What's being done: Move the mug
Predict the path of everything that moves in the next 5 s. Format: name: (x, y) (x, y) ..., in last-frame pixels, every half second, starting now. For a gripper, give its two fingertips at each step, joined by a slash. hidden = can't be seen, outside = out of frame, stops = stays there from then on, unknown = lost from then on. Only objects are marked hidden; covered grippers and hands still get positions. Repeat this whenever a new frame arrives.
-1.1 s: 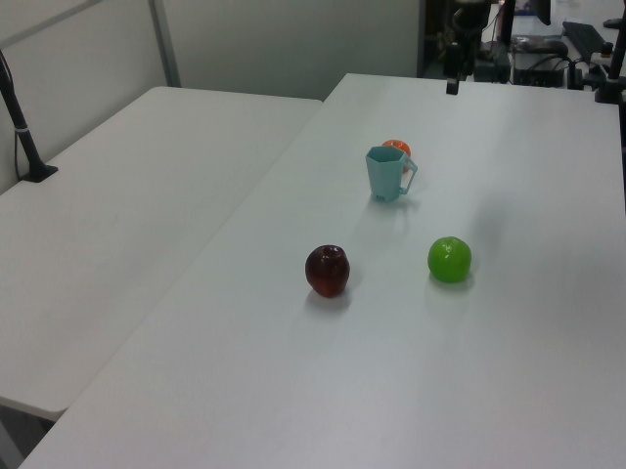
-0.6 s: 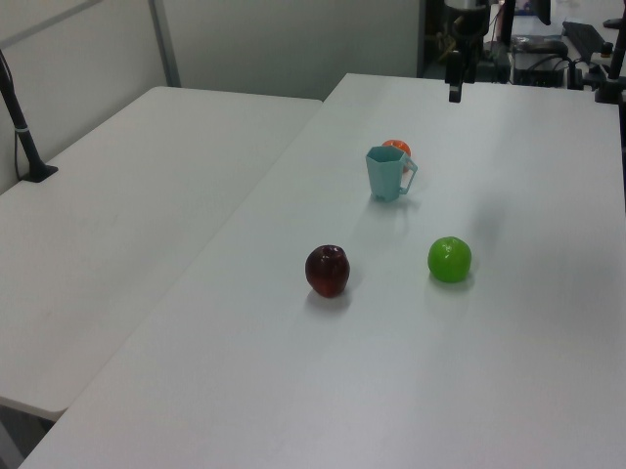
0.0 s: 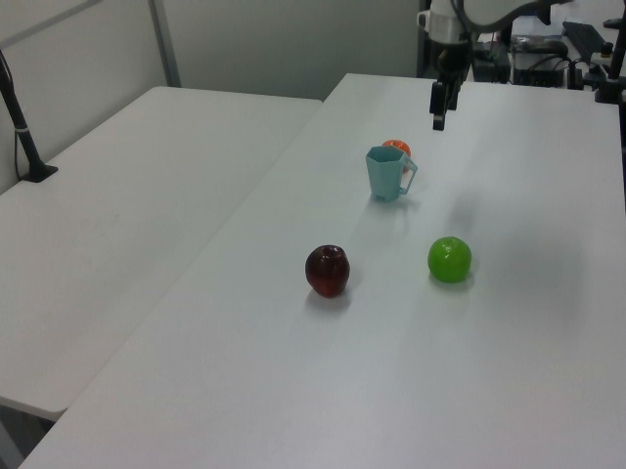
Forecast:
teal hexagonal mug: (388, 173) (388, 173) (388, 173) (388, 173) (387, 174) (385, 173) (391, 161) (431, 157) (453, 176) (459, 189) (459, 189)
gripper: (451, 112)/(439, 131) (431, 140)/(420, 160) (423, 159)/(412, 179) (416, 173)/(409, 188) (414, 178)/(409, 188) (412, 180)/(409, 185) (416, 165)/(413, 171) (459, 157)/(456, 163) (488, 184)/(486, 191) (490, 184)/(486, 194) (490, 175)/(483, 192)

